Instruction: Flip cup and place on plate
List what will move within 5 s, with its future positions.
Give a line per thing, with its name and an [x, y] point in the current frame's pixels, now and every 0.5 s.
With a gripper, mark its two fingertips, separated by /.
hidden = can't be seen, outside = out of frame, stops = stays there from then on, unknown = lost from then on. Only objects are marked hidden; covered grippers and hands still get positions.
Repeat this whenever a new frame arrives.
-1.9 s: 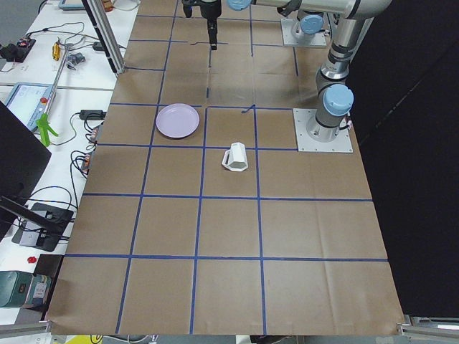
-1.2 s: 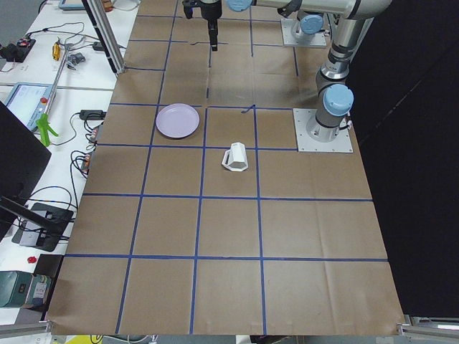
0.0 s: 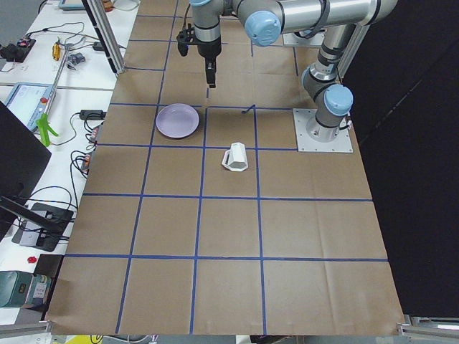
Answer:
white faceted cup: [236, 157] [236, 157] [236, 157] [236, 157] [236, 157] [236, 157] [236, 157] [236, 157] [235, 157] [234, 156] [230, 143]
black robot gripper: [212, 87]/[211, 82] [225, 126]/[224, 120] [229, 151]/[229, 144] [232, 170]/[234, 161] [236, 168]/[238, 158] [240, 167]/[242, 155] [239, 166]/[241, 155] [239, 164]/[241, 155] [238, 163]/[239, 157] [237, 159]/[238, 155] [233, 146]/[233, 142]

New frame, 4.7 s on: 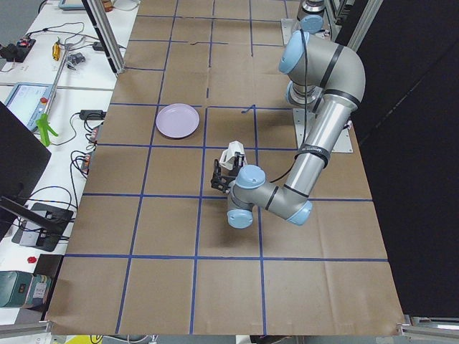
white faceted cup: [233, 156] [228, 134] [220, 113] [200, 94] [183, 80] [178, 95] [175, 109] [179, 115] stops
black robot gripper: [237, 158]/[237, 153] [230, 137]/[230, 133] [221, 115]/[221, 112] [202, 89]/[202, 86] [186, 70]/[186, 67] [182, 85]/[182, 82] [178, 99]/[178, 96] [181, 106]/[181, 103] [179, 102]/[183, 93] [187, 85]/[192, 71] [199, 68]/[202, 57]

